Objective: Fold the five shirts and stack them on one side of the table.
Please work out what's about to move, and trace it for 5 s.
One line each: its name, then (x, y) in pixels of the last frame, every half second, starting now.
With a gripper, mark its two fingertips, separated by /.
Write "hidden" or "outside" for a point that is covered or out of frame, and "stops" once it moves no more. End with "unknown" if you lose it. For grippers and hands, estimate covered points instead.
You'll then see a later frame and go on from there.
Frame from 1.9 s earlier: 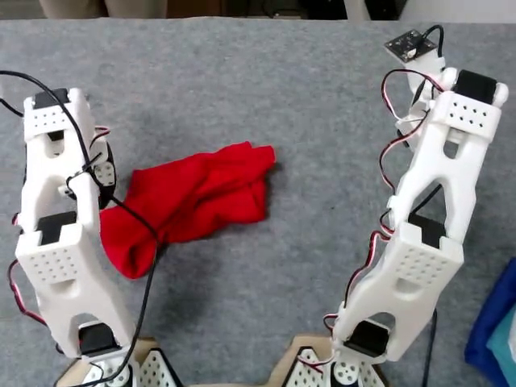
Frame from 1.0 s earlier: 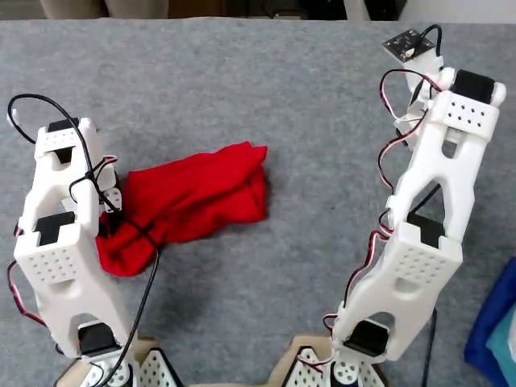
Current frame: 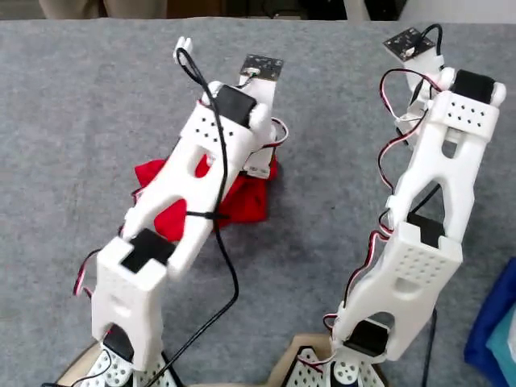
red shirt: (207, 192) (209, 190) (211, 189) (210, 189) (206, 189) (213, 183) (220, 176) (249, 165) (382, 152) (480, 156) hidden
left gripper: (239, 172)/(248, 173) (228, 155)/(258, 155) (161, 162)/(202, 163) (154, 165)/(194, 168) (86, 182)/(133, 180) (75, 188)/(124, 183) (64, 193)/(114, 186) (52, 197)/(103, 187) (41, 196)/(91, 186) (44, 195)/(94, 185) (50, 193)/(101, 183)
right gripper: (405, 145)/(417, 149) (397, 145)/(409, 149) (360, 139)/(379, 143) (256, 216)/(265, 185) (227, 210)/(240, 181) (231, 198)/(242, 177) (236, 186)/(244, 173) (263, 168)/(268, 162) (394, 144)/(399, 138) (490, 147)/(494, 140) outside

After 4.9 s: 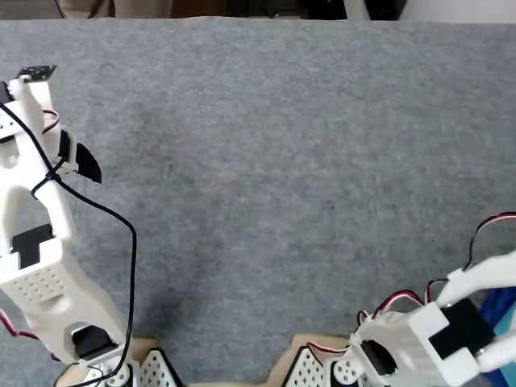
left gripper: (50, 193)/(101, 183) (52, 192)/(103, 182) (58, 191)/(109, 181) (58, 191)/(109, 181) (58, 191)/(109, 181) (57, 190)/(108, 180) (58, 183)/(109, 174) (69, 169)/(120, 164) (64, 173)/(112, 167) (38, 193)/(72, 186) (57, 226)/(84, 220)
right gripper: outside outside outside outside outside outside outside outside outside (424, 185)/(433, 172) (398, 210)/(404, 196)

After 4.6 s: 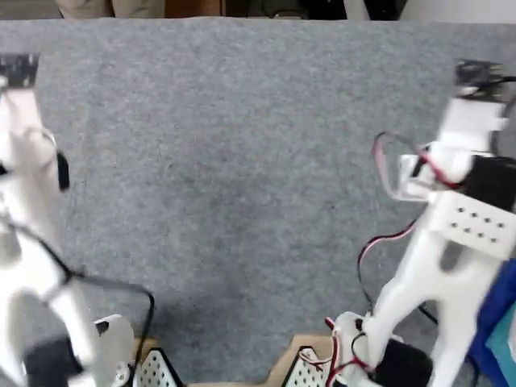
left gripper: (32, 198)/(64, 190) (63, 233)/(88, 228) (94, 268)/(112, 265) (112, 289)/(127, 289) stops
right gripper: (424, 185)/(433, 172) (391, 216)/(397, 202) (358, 247)/(361, 232) (338, 268)/(339, 252) stops

